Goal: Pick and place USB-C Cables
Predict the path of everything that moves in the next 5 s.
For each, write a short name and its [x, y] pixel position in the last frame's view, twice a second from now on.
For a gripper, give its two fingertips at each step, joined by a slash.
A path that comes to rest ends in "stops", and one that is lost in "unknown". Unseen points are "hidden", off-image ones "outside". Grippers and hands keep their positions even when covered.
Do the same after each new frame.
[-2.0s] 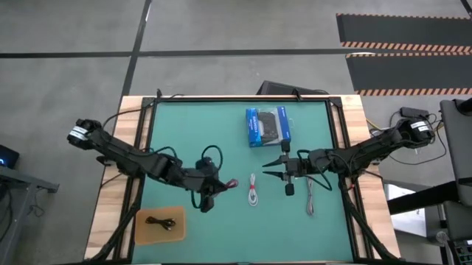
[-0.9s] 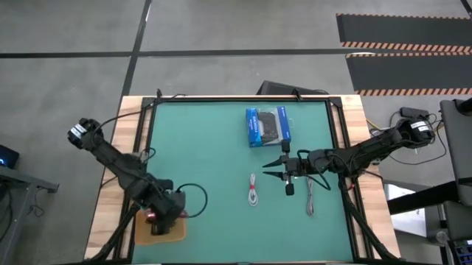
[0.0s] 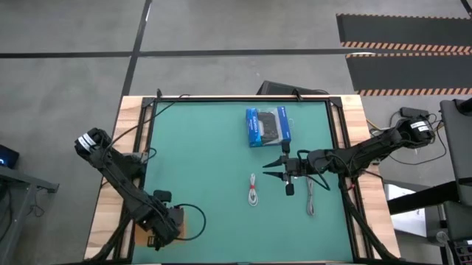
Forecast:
robot's left gripper: [164, 223]/[164, 224] [167, 221]/[167, 222] [164, 218]/[164, 219] [164, 216]/[164, 216] [166, 216]/[166, 217] [168, 215]/[168, 216] [170, 216]/[170, 216] [170, 216]/[170, 217] [170, 216]/[170, 219] [168, 221]/[168, 224] [160, 219]/[160, 219]

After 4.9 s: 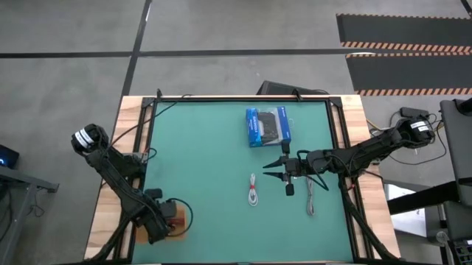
robot's left gripper: [161, 219]/[161, 220] [159, 219]/[159, 219] [161, 222]/[161, 222] [163, 227]/[163, 227] [192, 210]/[192, 210] [210, 185]/[210, 185] [210, 168]/[210, 168] [207, 163]/[207, 163] [206, 163]/[206, 163] [208, 164]/[208, 164] [217, 179]/[217, 179]
robot's right gripper: [263, 172]/[263, 169] [263, 173]/[263, 169] [263, 173]/[263, 169] [262, 172]/[262, 168] [258, 171]/[258, 168] [256, 174]/[257, 170] [257, 188]/[260, 184] [254, 191]/[262, 185] [249, 190]/[257, 184] [252, 188]/[254, 185] [244, 186]/[244, 185]

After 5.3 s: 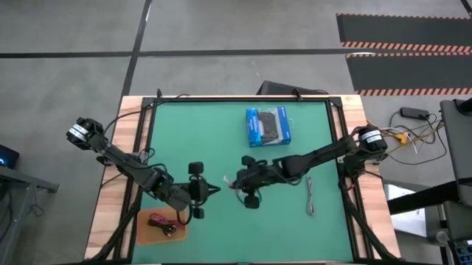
white coiled cable: [232, 184] [234, 185] [235, 186] [235, 186] [235, 185] [235, 188] [225, 203] [179, 220] [160, 223] [164, 220] [166, 217]
robot's left gripper: [220, 188]/[220, 188] [221, 189]/[221, 192] [226, 180]/[228, 191] [236, 179]/[238, 190] [238, 184]/[239, 185] [238, 185]/[238, 186] [237, 200]/[237, 200] [187, 219]/[187, 220] [166, 223]/[166, 224] [172, 222]/[172, 223] [171, 219]/[171, 220]
robot's right gripper: [232, 187]/[232, 186] [233, 186]/[233, 185] [234, 188]/[234, 187] [234, 188]/[234, 187] [234, 188]/[234, 187] [236, 191]/[235, 181] [252, 180]/[251, 169] [255, 175]/[254, 165] [253, 164]/[253, 153] stops

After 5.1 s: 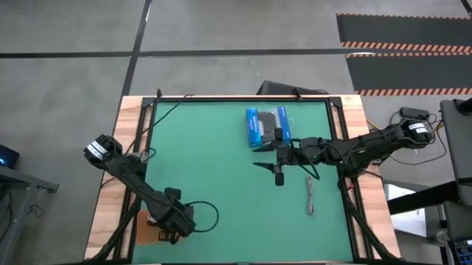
robot's left gripper: [171, 219]/[171, 220] [171, 217]/[170, 219] [171, 217]/[170, 219] [171, 217]/[170, 219] [171, 216]/[170, 220] [170, 216]/[169, 224] [180, 221]/[180, 229] [204, 198]/[203, 206] [214, 186]/[213, 194] stops
robot's right gripper: [253, 162]/[253, 152] [253, 162]/[253, 152] [253, 162]/[253, 152] [253, 163]/[253, 152] [253, 163]/[253, 152] [253, 163]/[254, 152] [254, 163]/[254, 153] [260, 172]/[261, 164] [281, 200]/[285, 196] [309, 195]/[316, 190] [308, 196]/[315, 191]

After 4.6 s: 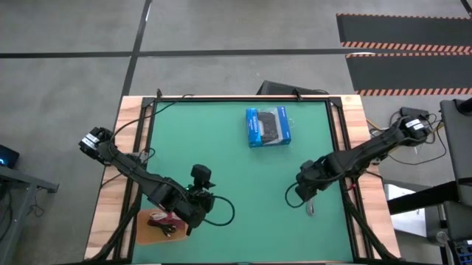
grey coiled cable: [310, 196] [310, 196] [310, 196] [308, 195] [307, 195] [274, 185] [251, 180] [250, 180] [255, 177] [257, 177] [258, 180]
robot's left gripper: [215, 185]/[213, 192] [215, 185]/[213, 192] [215, 185]/[213, 193] [220, 188]/[218, 196] [224, 190]/[223, 198] [230, 193]/[229, 202] [236, 193]/[236, 202] [240, 181]/[241, 190] [242, 178]/[244, 186] [250, 176]/[252, 184] [257, 178]/[259, 186]
robot's right gripper: [309, 195]/[315, 190] [308, 196]/[315, 191] [307, 198]/[313, 193] [307, 196]/[310, 194] [303, 195]/[303, 194] [274, 191]/[274, 190] [250, 183]/[250, 182] [246, 180]/[246, 179] [252, 177]/[252, 176] stops

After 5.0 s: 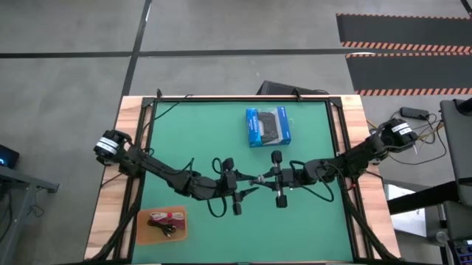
grey coiled cable: [258, 180] [259, 180] [258, 180] [258, 181] [257, 182] [233, 196] [209, 211] [183, 222] [168, 228] stops
robot's left gripper: [257, 178]/[259, 186] [257, 181]/[257, 183] [257, 182]/[257, 183] [257, 182]/[257, 183] [256, 183]/[256, 184] [250, 197]/[250, 198] [205, 212]/[205, 213] [176, 222]/[176, 223] [158, 230]/[158, 231] [159, 234]/[159, 235] [161, 235]/[162, 236]
robot's right gripper: [253, 180]/[253, 179] [253, 181]/[253, 180] [253, 182]/[253, 177] [254, 185]/[253, 173] [257, 183]/[256, 172] [267, 175]/[266, 163] [269, 172]/[268, 161] [265, 172]/[266, 161] [260, 176]/[261, 165] stops

